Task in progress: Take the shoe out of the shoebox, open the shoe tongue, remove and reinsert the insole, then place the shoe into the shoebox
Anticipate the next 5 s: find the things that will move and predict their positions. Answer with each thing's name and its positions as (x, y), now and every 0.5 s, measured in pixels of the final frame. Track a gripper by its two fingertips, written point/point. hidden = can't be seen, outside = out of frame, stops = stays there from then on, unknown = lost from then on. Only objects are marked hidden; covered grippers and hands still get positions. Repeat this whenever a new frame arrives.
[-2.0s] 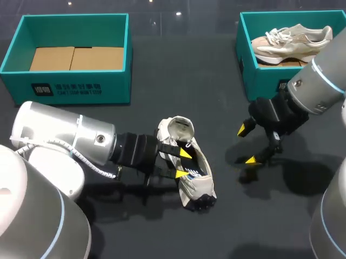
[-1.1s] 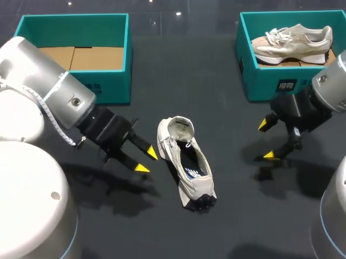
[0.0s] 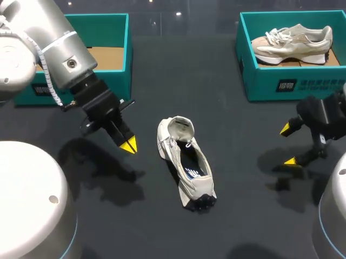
robot's left gripper: (134, 152)/(134, 152) (151, 147)/(151, 147) (176, 160)/(176, 160) (188, 167)/(188, 167) (192, 171)/(192, 171) (187, 178)/(187, 178) (193, 186)/(193, 186) (190, 189)/(190, 189) (198, 186)/(198, 186) (191, 183)/(191, 183) (194, 188)/(194, 188)

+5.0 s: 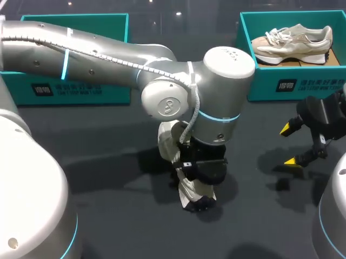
robot's left gripper: (194, 188)/(194, 188) (201, 185)/(201, 185) (198, 185)/(198, 185) (200, 178)/(200, 178) (196, 167)/(196, 167) (191, 169)/(191, 169) (189, 163)/(181, 166) (202, 160)/(175, 169) (201, 148)/(173, 158) (195, 136)/(168, 147) (186, 118)/(158, 129)

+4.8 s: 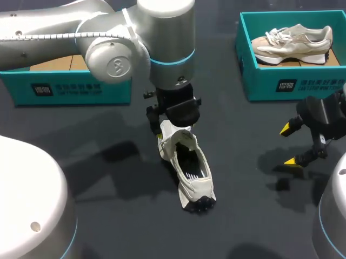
robot's left gripper: (190, 126)/(162, 138) (180, 105)/(153, 114) (178, 105)/(166, 109) (186, 124)/(176, 126) (187, 144)/(180, 146) (191, 150)/(185, 152) (191, 160)/(185, 161) (196, 149)/(187, 154) (203, 137)/(176, 153) (201, 143)/(183, 169) (192, 148)/(188, 180)

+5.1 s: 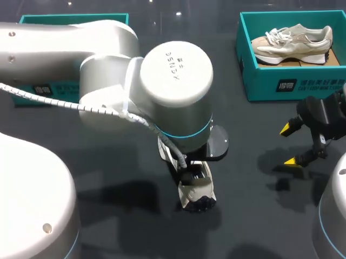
white sneaker with black heel: (187, 165) (187, 165) (187, 165) (187, 165) (187, 165) (187, 162) (183, 145) (179, 128) (173, 110) (161, 88) (145, 65)
robot's left gripper: (191, 148)/(189, 180) (191, 156)/(200, 186) (197, 170)/(206, 199) (195, 181)/(203, 207) (198, 187)/(206, 210) (202, 195)/(207, 206) (203, 197)/(206, 203) (194, 171)/(196, 177) (186, 152)/(188, 158) (173, 126)/(174, 132) (151, 103)/(152, 109)

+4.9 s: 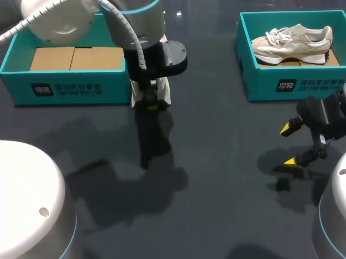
white sneaker with black heel: (151, 70) (120, 46) (109, 37) (86, 22) (58, 5) (39, 1) (35, 3) (41, 7) (46, 12) (51, 16) (57, 28)
robot's left gripper: (152, 102)/(153, 108) (124, 76)/(125, 81) (107, 59)/(107, 63) (65, 33)/(64, 37) (44, 20)/(44, 23) (28, 17)/(28, 20) (16, 21)/(13, 24) (16, 25)/(11, 28) (7, 25)/(1, 27) (1, 24)/outside (8, 31)/(2, 31)

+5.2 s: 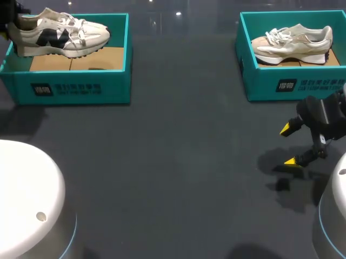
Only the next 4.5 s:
white sneaker with black heel: (59, 35) (61, 40) (66, 51) (70, 61) (73, 65) (75, 67) stops
robot's left gripper: (14, 39)/(8, 39) (15, 41)/(9, 40) (24, 55)/(18, 54) (26, 66)/(21, 66) (29, 74)/(23, 74) (33, 77)/(27, 77) (35, 79)/(29, 79) (40, 77)/(28, 77) (44, 73)/(22, 73) (43, 60)/(16, 61)

